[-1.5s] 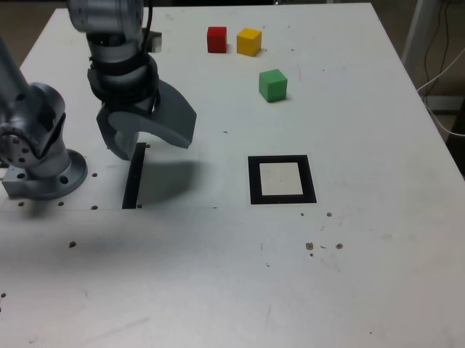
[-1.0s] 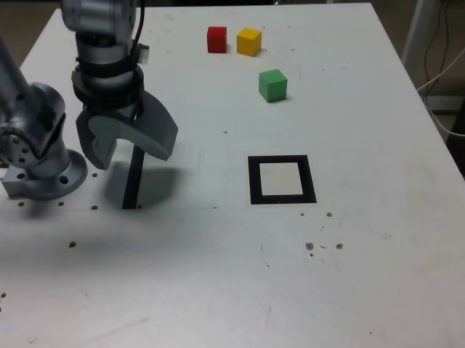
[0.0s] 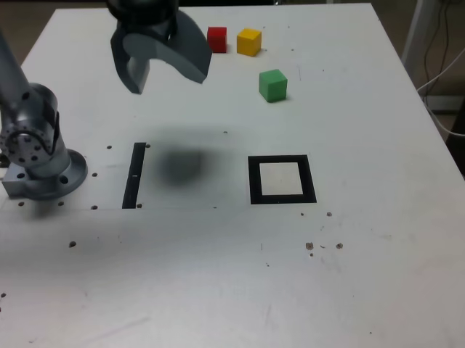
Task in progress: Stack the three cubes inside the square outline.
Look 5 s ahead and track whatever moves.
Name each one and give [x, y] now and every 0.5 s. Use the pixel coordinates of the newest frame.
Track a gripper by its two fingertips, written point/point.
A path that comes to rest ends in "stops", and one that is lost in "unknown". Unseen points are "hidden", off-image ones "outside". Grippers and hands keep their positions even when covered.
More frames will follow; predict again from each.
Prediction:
red cube: [217, 40] [217, 40] [217, 40] [217, 40] [217, 40] [217, 40] [217, 40] [216, 40] [213, 40] [213, 37] [209, 18]
gripper: [207, 94]/[143, 83] [211, 50]/[152, 39] [217, 25]/[164, 11] [225, 35]/[177, 23] [227, 35]/[182, 24] [229, 45]/[186, 33] [232, 48]/[190, 37] [230, 50]/[193, 40] [226, 53]/[200, 47] [223, 50]/[210, 48] [217, 43]/[207, 42]

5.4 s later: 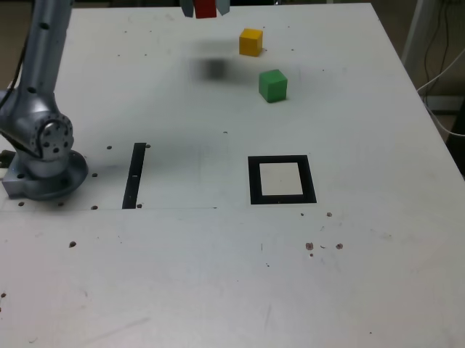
red cube: [205, 4] [211, 22] [239, 91] [273, 130] [270, 157] [276, 164] [280, 173] stops
gripper: [211, 14]/[200, 13] [218, 37]/[205, 35] [244, 108]/[231, 105] [272, 144]/[259, 141] [269, 170]/[256, 168] [277, 178]/[262, 176] [300, 190]/[266, 185] [327, 196]/[265, 187] [311, 145]/[247, 140] [274, 60]/[214, 57] [268, 1]/outside

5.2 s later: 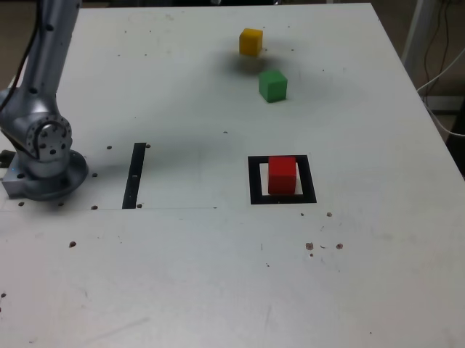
yellow cube: [251, 42] [251, 42] [251, 42] [249, 42] [247, 38] [253, 35] [260, 58] [262, 103] [268, 123] [275, 143] [279, 152]
gripper: [275, 3]/outside [272, 29]/[230, 14] [270, 49]/[234, 35] [258, 48]/[237, 41] [252, 52]/[238, 47] [263, 38]/[254, 36] [248, 69]/[237, 66] [264, 117]/[250, 114] [280, 154]/[266, 150] [278, 165]/[264, 162] [312, 174]/[263, 161]

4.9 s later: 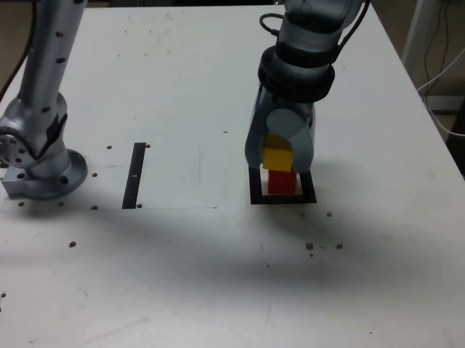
green cube: hidden [273, 86] [273, 86] [273, 86] [273, 86] [273, 86] [274, 86] [274, 86] [274, 70] [279, 72] [276, 85]
gripper: [305, 173]/[264, 162] [325, 171]/[260, 153] [289, 78]/[223, 63] [301, 19]/[244, 4] [293, 68]/[244, 47] [300, 90]/[252, 73] [289, 101]/[257, 88] [271, 93]/[263, 90] [267, 74]/[266, 74] [268, 58]/[268, 58] [259, 86]/[259, 86]

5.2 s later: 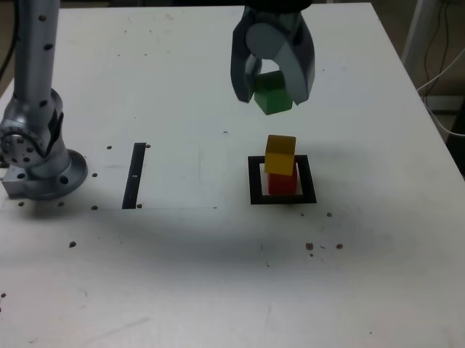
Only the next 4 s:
green cube: [272, 92] [269, 102] [279, 123] [278, 130] [278, 131] [281, 131] stops
gripper: [259, 97]/[259, 97] [254, 108]/[254, 108] [271, 132]/[271, 132] [291, 146]/[256, 140] [326, 145]/[259, 133] [332, 144]/[262, 132] [307, 103]/[233, 97] [263, 111]/[192, 99] [212, 151]/[146, 138]

